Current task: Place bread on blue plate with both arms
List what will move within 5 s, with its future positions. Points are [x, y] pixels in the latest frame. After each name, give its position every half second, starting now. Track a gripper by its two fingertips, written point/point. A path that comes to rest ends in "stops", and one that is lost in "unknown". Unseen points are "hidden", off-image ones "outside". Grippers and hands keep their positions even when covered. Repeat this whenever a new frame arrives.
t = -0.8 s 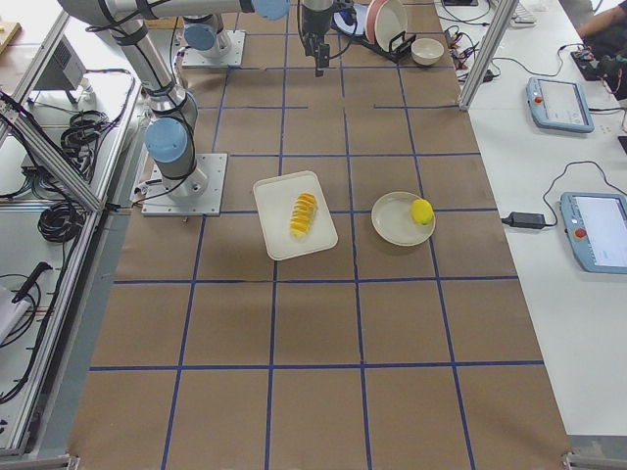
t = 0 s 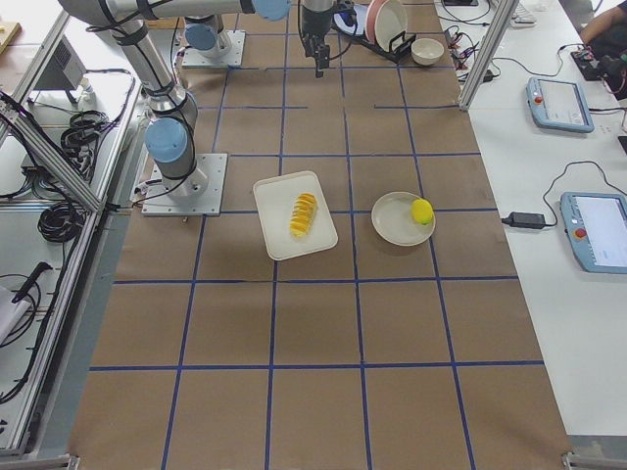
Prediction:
yellow ridged bread: [304, 214] [304, 214] [304, 214] [304, 214] [304, 214] [304, 214] [303, 214] [300, 212] [297, 211] [295, 205] [297, 187]
blue plate: [351, 18] [351, 18] [351, 18] [351, 18] [351, 18] [351, 18] [351, 17] [351, 16] [350, 10] [347, 4] [342, 5]
left gripper: [319, 77]/[317, 70] [320, 78]/[318, 70] [321, 82]/[319, 74] [321, 89]/[319, 81] [322, 96]/[320, 87] [329, 143]/[323, 134] [336, 210]/[325, 201] [321, 214]/[309, 204] [309, 213]/[299, 205] [304, 204]/[297, 197] [307, 186]/[300, 179]

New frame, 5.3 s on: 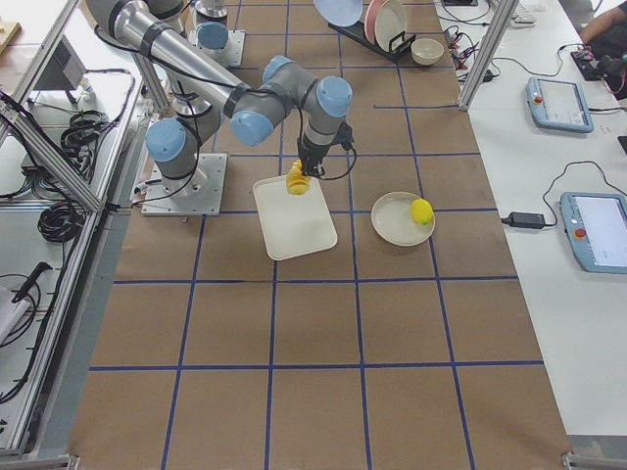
yellow ridged bread: [298, 177] [293, 151] [302, 135] [313, 121] [331, 110] [350, 99] [357, 99] [359, 103] stops
blue plate: [339, 6] [347, 34] [349, 66] [350, 99] [350, 103] stops
left gripper: [309, 176]/[302, 169] [304, 149]/[298, 143] [312, 133]/[307, 127] [322, 119]/[317, 113] [340, 108]/[335, 103] [358, 97]/[353, 92] [367, 99]/[362, 93] [371, 106]/[366, 98] [376, 112]/[370, 103] [355, 105]/[350, 96] [332, 97]/[329, 88]
right gripper: outside [353, 25]/[356, 21] [355, 55]/[357, 50] [357, 87]/[358, 82] outside outside outside outside outside outside outside

